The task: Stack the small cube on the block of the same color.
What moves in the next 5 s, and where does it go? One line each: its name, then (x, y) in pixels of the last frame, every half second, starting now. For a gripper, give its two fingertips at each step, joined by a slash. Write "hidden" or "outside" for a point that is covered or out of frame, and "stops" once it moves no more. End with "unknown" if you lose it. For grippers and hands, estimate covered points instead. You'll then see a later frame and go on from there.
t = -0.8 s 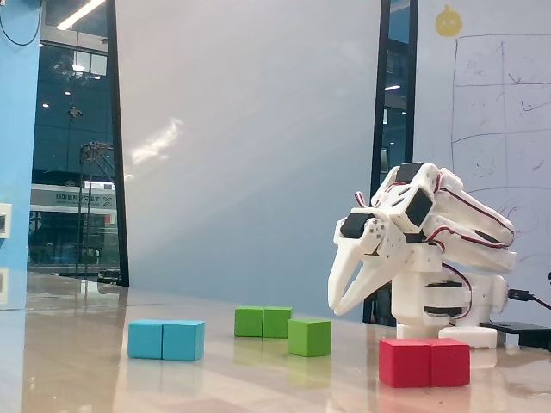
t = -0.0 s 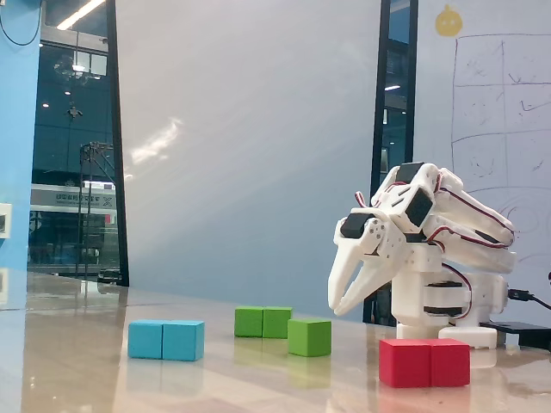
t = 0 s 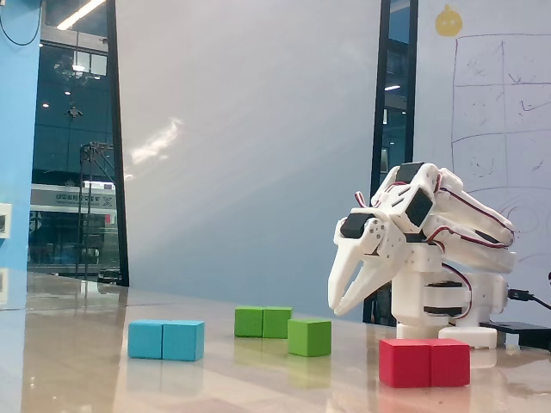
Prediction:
gripper: (337, 311)/(337, 311) (337, 311)/(337, 311) (337, 311)/(337, 311) (336, 303)/(336, 303) (320, 290)/(320, 290) (326, 315)/(305, 312) (337, 320)/(316, 320) (317, 307)/(296, 305) (319, 308)/(275, 305) (328, 322)/(280, 328) (329, 334)/(302, 339)

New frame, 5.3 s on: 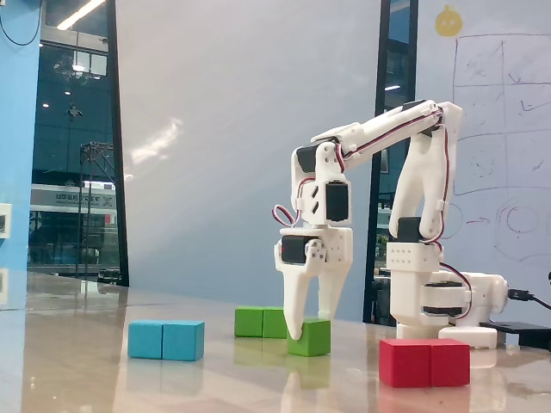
small green cube: (308, 337) (306, 337) (300, 336) (247, 291) (241, 270) (247, 273) (254, 283) (261, 292) stops
gripper: (321, 336)/(300, 339) (318, 336)/(297, 338) (312, 334)/(289, 336) (260, 296)/(235, 290) (251, 271)/(226, 265) (257, 277)/(234, 273) (264, 294)/(240, 293) (273, 294)/(248, 295) (282, 292)/(236, 296) (280, 296)/(237, 301) (298, 308)/(254, 304)

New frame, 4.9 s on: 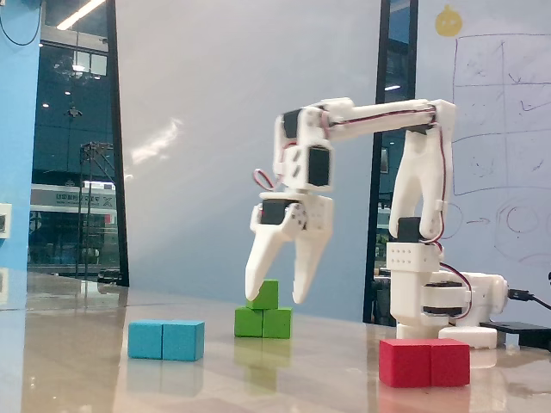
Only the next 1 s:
gripper: (294, 303)/(252, 303) (330, 334)/(289, 319) (344, 329)/(343, 328)

